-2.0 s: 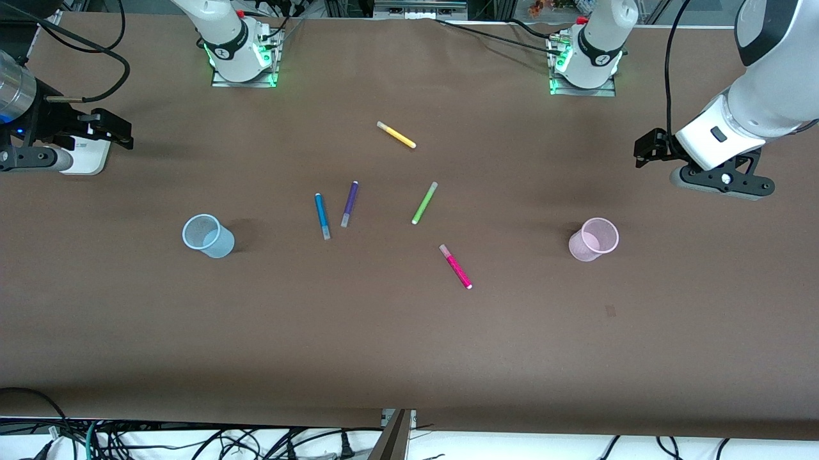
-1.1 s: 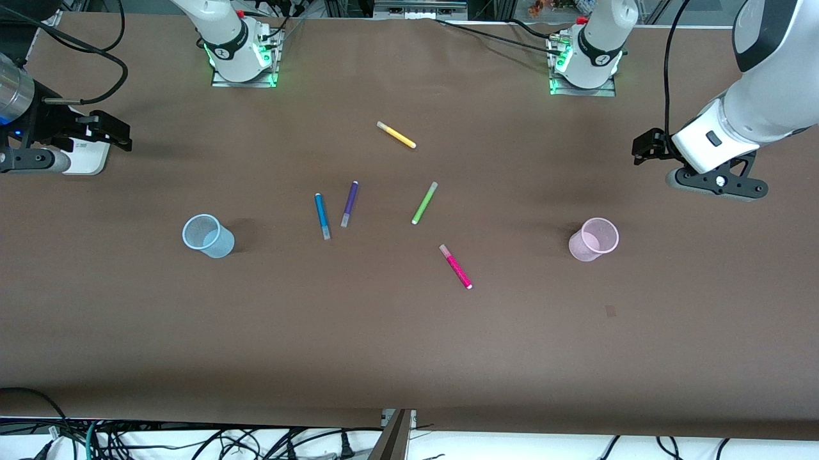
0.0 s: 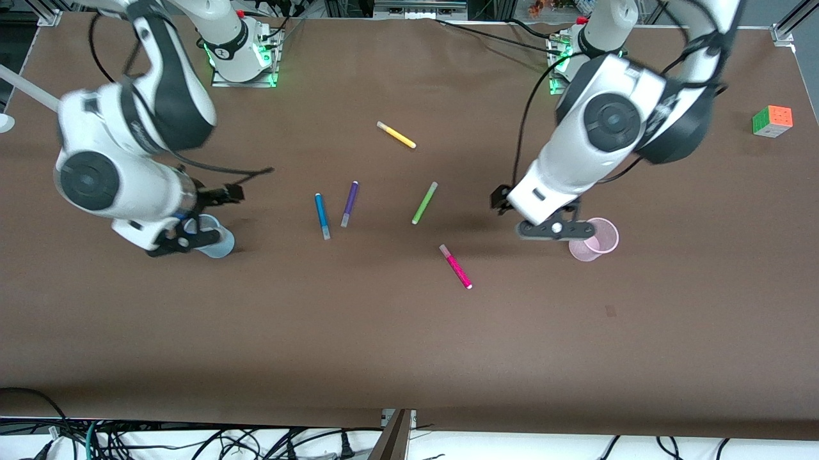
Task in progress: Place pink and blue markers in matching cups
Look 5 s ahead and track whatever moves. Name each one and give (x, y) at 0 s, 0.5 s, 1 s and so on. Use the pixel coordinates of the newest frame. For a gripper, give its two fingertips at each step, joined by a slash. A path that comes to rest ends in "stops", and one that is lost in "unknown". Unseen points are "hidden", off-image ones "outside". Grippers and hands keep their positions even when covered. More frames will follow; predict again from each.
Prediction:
pink marker: (456, 267) (456, 267) (456, 267) (456, 267) (456, 267) (456, 267) (467, 273) (511, 276) (554, 279) (575, 273) (575, 259)
robot's left gripper: (501, 210)/(544, 211) (460, 238)/(498, 238) (441, 256)/(474, 248) (436, 257)/(462, 238) (438, 259)/(459, 241) (442, 262)/(454, 253) (455, 265)/(460, 262) (505, 249)/(512, 247) (536, 250)/(544, 251) (595, 256)/(601, 262) (591, 243)/(593, 250)
robot's right gripper: (192, 208)/(234, 199) (243, 241)/(280, 232) (287, 236)/(320, 230) (302, 234)/(334, 229) (310, 234)/(330, 230) (317, 236)/(323, 235) (307, 253)/(313, 251) (266, 255)/(272, 251) (241, 256)/(246, 251) (225, 259)/(228, 252) (221, 256)/(223, 249)

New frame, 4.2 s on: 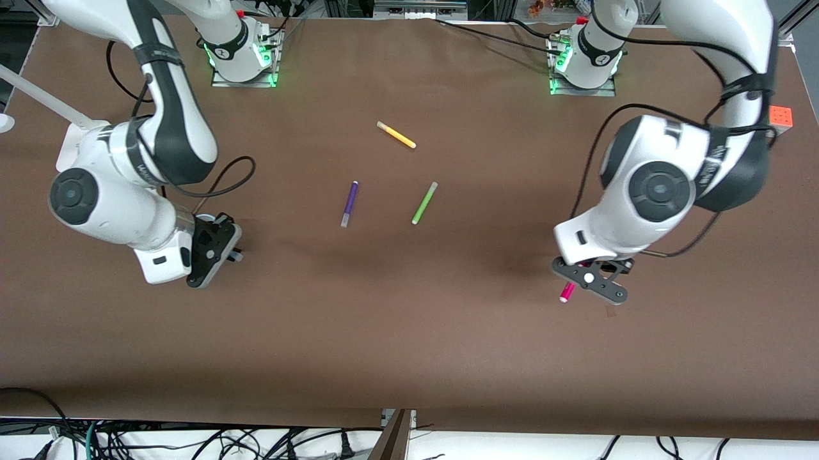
pink marker: (575, 280) (575, 267) (575, 253) (576, 240) (588, 235) stops
robot's left gripper: (578, 258)/(586, 262) (598, 252)/(602, 260) (602, 243)/(602, 251) (581, 238)/(581, 245) (594, 233)/(594, 240) (595, 226)/(595, 247) (607, 219)/(611, 257) (660, 216)/(684, 260) (672, 194)/(720, 226) (640, 163)/(691, 178) (617, 155)/(668, 160)
robot's right gripper: (231, 258)/(235, 251) (223, 259)/(226, 252) (220, 251)/(221, 244) (217, 242)/(217, 235) (218, 232)/(217, 226) (215, 228)/(214, 221) (213, 226)/(212, 219) (202, 242)/(203, 212) (174, 250)/(190, 217) (152, 234)/(185, 217) (125, 198)/(169, 196)

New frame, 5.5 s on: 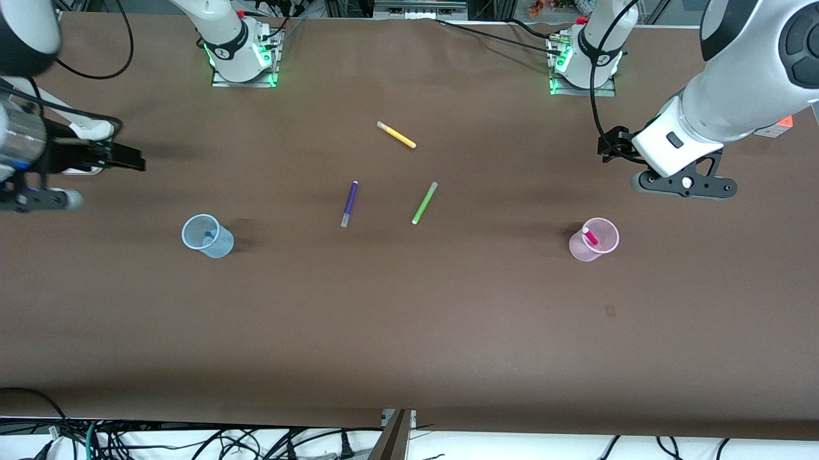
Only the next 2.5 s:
robot's left gripper: (607, 157)/(658, 162) (640, 161)/(691, 169) (662, 154)/(716, 160) (663, 159)/(717, 165) stops
robot's right gripper: (92, 166)/(140, 166) (54, 138)/(105, 140) (59, 143)/(109, 145) stops

